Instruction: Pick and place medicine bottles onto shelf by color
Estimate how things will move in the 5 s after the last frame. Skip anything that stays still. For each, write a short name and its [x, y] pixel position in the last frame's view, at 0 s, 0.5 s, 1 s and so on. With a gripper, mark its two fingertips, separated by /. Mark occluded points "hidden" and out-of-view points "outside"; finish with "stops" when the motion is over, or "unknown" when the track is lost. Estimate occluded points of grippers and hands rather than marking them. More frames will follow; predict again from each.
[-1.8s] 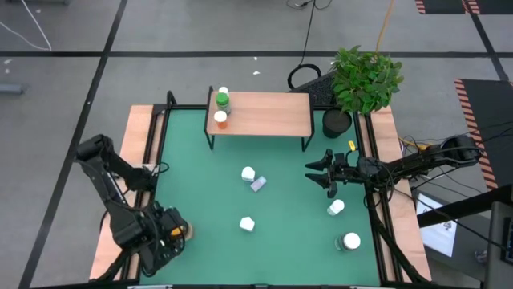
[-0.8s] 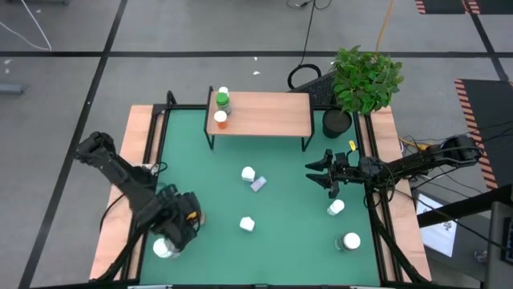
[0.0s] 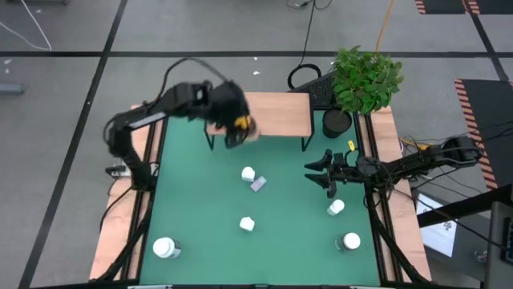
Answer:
brown bottle with yellow cap: [247, 128] [246, 92] [244, 92] stops
robot's left gripper: [242, 115]/[245, 127] [240, 79]/[244, 90] [238, 78]/[242, 88] [239, 77]/[243, 89] [236, 73]/[241, 86] [235, 89]/[241, 105] [258, 158]/[260, 175] [196, 206]/[206, 217] [163, 239]/[176, 247] [153, 244]/[171, 250] [151, 242]/[171, 248]

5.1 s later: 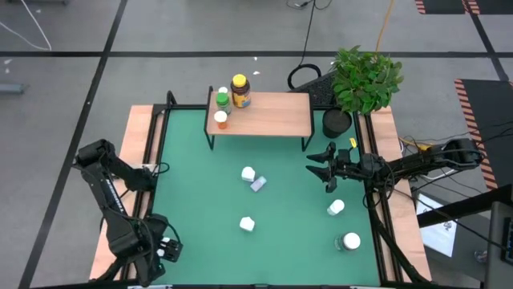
white bottle with purple label: [167, 248] [174, 243] [181, 238] stops
robot's left gripper: [152, 242]/[171, 249] [168, 234]/[176, 244] [183, 222]/[185, 238] [177, 225]/[190, 240] [170, 231]/[189, 238] [163, 239]/[183, 242] [173, 233]/[183, 240] [177, 228]/[180, 242] [176, 225]/[179, 245] [166, 229]/[182, 244] [166, 232]/[185, 238]

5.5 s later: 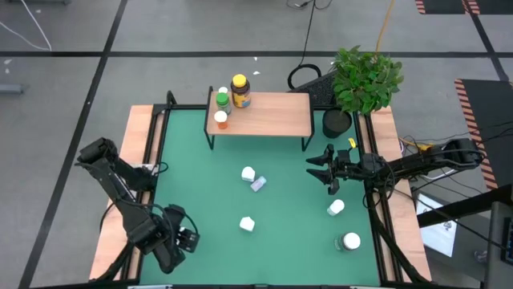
white bottle with purple label: [183, 238] [183, 238] [184, 238] [197, 218] [227, 165] [242, 123] [244, 110] [242, 106] stops
robot's left gripper: [175, 232]/[188, 237] [174, 231]/[191, 239] [177, 233]/[190, 239] [185, 214]/[195, 224] [226, 148]/[228, 162] [238, 108]/[240, 120] [241, 98]/[242, 111] [238, 95]/[240, 107] [238, 95]/[240, 108] [237, 91]/[240, 108] [236, 89]/[239, 104]

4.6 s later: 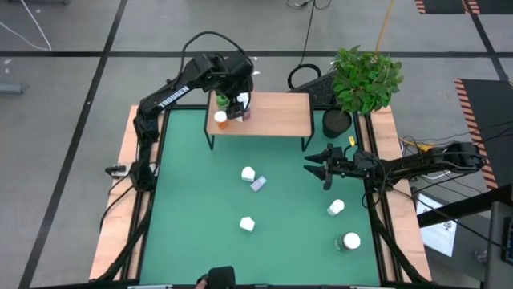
robot's left gripper: [237, 89]/[241, 106] [235, 88]/[239, 104] [234, 86]/[237, 102] [231, 78]/[237, 95] [252, 108]/[255, 125] [253, 171]/[253, 185] [241, 180]/[242, 192] [241, 178]/[241, 190] [241, 177]/[242, 189] [241, 200]/[240, 211] [243, 222]/[244, 233]
robot's right gripper: [304, 166]/[305, 158] [304, 165]/[305, 158] [304, 166]/[305, 158] [304, 166]/[305, 158] [304, 178]/[303, 169] [299, 185]/[300, 174] [292, 213]/[291, 203] [309, 212]/[309, 201] [312, 231]/[311, 220] [327, 256]/[324, 243] [355, 242]/[353, 227]

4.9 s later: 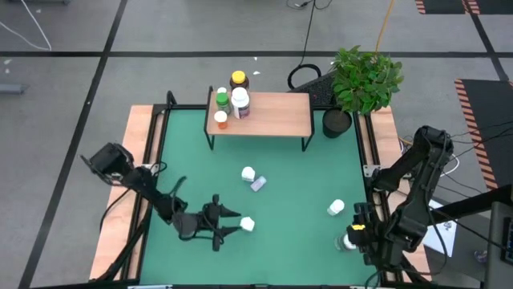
clear bottle with white cap and green label: [347, 242] [347, 240] [345, 239] [344, 239] [322, 229] [285, 190] [255, 149] [244, 125] [243, 120] stops
robot's left gripper: [241, 216]/[242, 227] [247, 232]/[248, 244] [247, 230]/[248, 242] [247, 229]/[249, 241] [250, 205]/[252, 216] [233, 190]/[236, 201] [222, 172]/[226, 183] [219, 156]/[223, 166] [220, 150]/[224, 160] stops
robot's right gripper: [352, 243]/[350, 229] [358, 252]/[354, 233] [356, 250]/[352, 231] [350, 248]/[347, 232] [328, 245]/[326, 231] [287, 192]/[287, 179] [256, 147]/[257, 135] [247, 123]/[249, 112] [245, 122]/[247, 109] [244, 121]/[246, 108] [241, 117]/[243, 103]

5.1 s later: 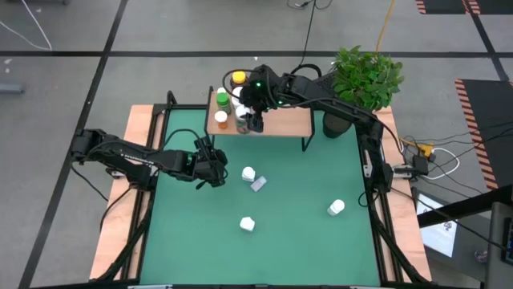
robot's left gripper: [220, 150]/[224, 160] [215, 148]/[220, 158] [213, 144]/[217, 154] [213, 142]/[218, 152] [212, 143]/[218, 152] [214, 144]/[219, 154] [230, 143]/[234, 153] [242, 146]/[245, 157] [244, 145]/[247, 156] [243, 145]/[247, 156] [246, 155]/[249, 166]
robot's right gripper: [241, 116]/[244, 101] [250, 129]/[251, 116] [257, 127]/[258, 121] [248, 125]/[250, 121] [252, 128]/[253, 123] [268, 171]/[268, 166] [312, 201]/[312, 191] [334, 212]/[331, 197] [340, 213]/[335, 200] [343, 211]/[339, 198] [333, 205]/[327, 193]

